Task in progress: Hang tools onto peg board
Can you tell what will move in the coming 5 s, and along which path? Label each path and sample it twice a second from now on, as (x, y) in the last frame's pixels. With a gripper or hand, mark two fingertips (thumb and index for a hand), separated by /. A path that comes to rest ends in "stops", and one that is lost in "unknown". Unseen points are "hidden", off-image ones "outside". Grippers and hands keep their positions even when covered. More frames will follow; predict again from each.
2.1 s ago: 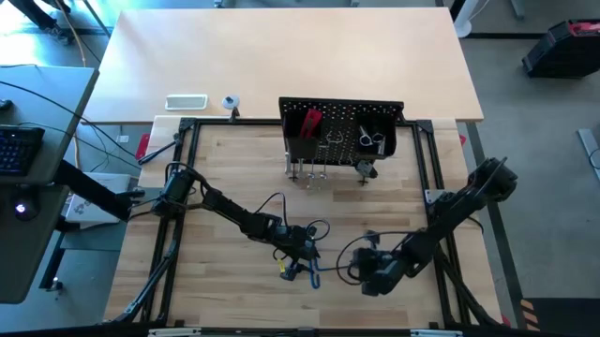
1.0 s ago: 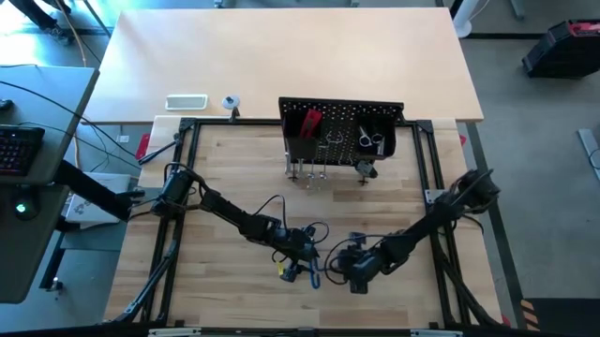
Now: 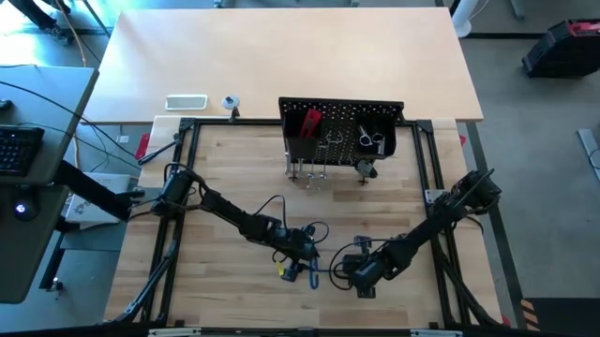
robot's left gripper: (313, 256)/(309, 268) (305, 246)/(301, 258) (313, 251)/(308, 264) (326, 254)/(321, 268) (335, 255)/(333, 270) (339, 255)/(338, 268) (336, 262)/(336, 262) (336, 262)/(336, 262) (335, 265)/(335, 265) stops
robot's right gripper: (355, 271)/(354, 270) (358, 266)/(358, 266) (354, 266)/(354, 266) (353, 266)/(353, 266) (353, 264)/(353, 264) (349, 264)/(349, 264) (348, 263)/(348, 263) (348, 272)/(348, 265) (342, 271)/(342, 269) (339, 277)/(339, 271) (338, 275)/(338, 272)

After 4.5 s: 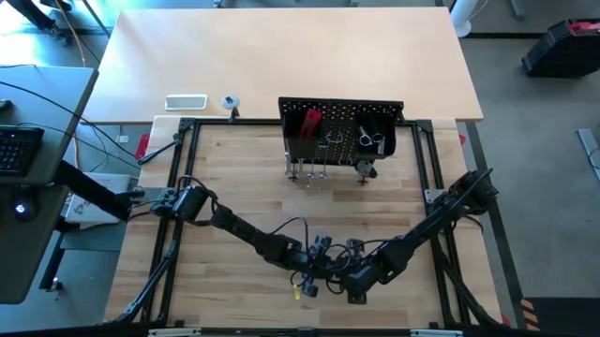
blue T-handle hex key: (322, 268) (322, 268) (322, 268) (323, 261) (326, 240) (329, 224) (322, 215) (322, 212) (324, 214) stops
robot's left gripper: (335, 267)/(335, 267) (337, 268)/(337, 268) (335, 264)/(335, 266) (328, 249)/(326, 255) (300, 215)/(299, 224) (291, 202)/(292, 211) (303, 207)/(302, 216) (310, 210)/(309, 221) (312, 215)/(312, 218) stops
robot's right gripper: (339, 277)/(339, 271) (338, 275)/(338, 272) (338, 269)/(338, 269) (341, 266)/(342, 266) (345, 248)/(345, 247) (344, 229)/(344, 229) (337, 219)/(337, 219) stops

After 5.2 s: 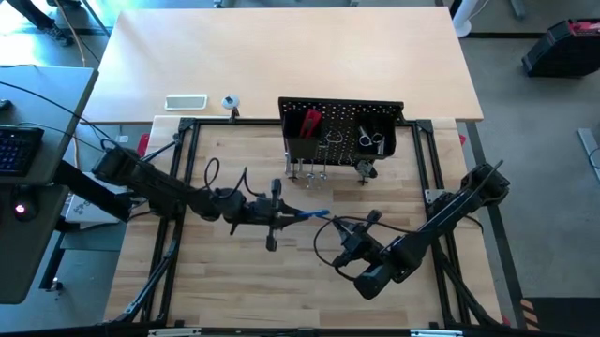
blue T-handle hex key: (322, 217) (313, 212) (304, 170) (295, 128) (295, 110) (300, 107) (301, 106) (306, 101) (305, 99) (303, 98) (308, 102)
black pegboard with tools: (339, 134) (339, 134) (339, 134) (339, 134) (341, 133) (344, 131) (346, 130) (354, 125) (355, 123) stops
robot's left gripper: (307, 217)/(307, 217) (305, 209)/(305, 210) (266, 152)/(266, 153) (260, 110)/(261, 111) (285, 113)/(285, 113) (283, 108)/(283, 108) (287, 108)/(287, 109) (291, 102)/(291, 104) (290, 95)/(290, 95) (284, 96)/(285, 97) (293, 100)/(293, 103)

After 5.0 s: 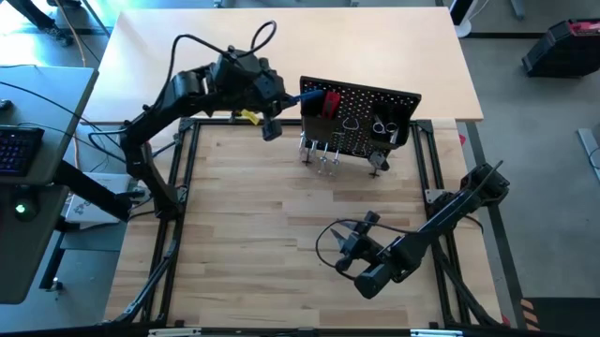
robot's left gripper: (293, 100)/(293, 103) (295, 96)/(298, 108) (280, 99)/(284, 117) (252, 141)/(253, 156) (246, 170)/(246, 182) (239, 184)/(239, 195) stops
robot's right gripper: (331, 228)/(336, 220) (331, 228)/(336, 220) (334, 229)/(338, 221) (348, 232)/(349, 221) (380, 205)/(379, 194) (385, 198)/(385, 189) (383, 196)/(383, 187) (377, 187)/(378, 178) (374, 188)/(375, 180) stops

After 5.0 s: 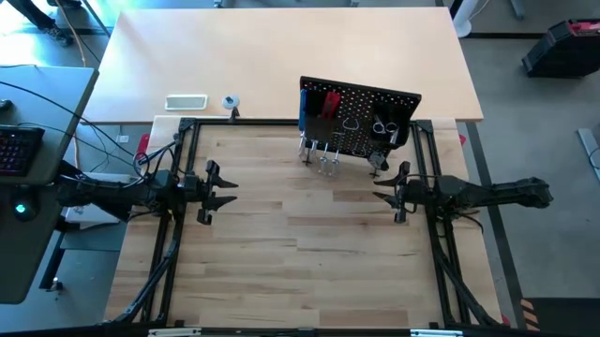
human hand: outside outside outside outside (35, 298)/(49, 293) (39, 288)/(53, 282) outside outside (9, 212)/(24, 193) (7, 208)/(22, 191) (4, 202)/(19, 188)

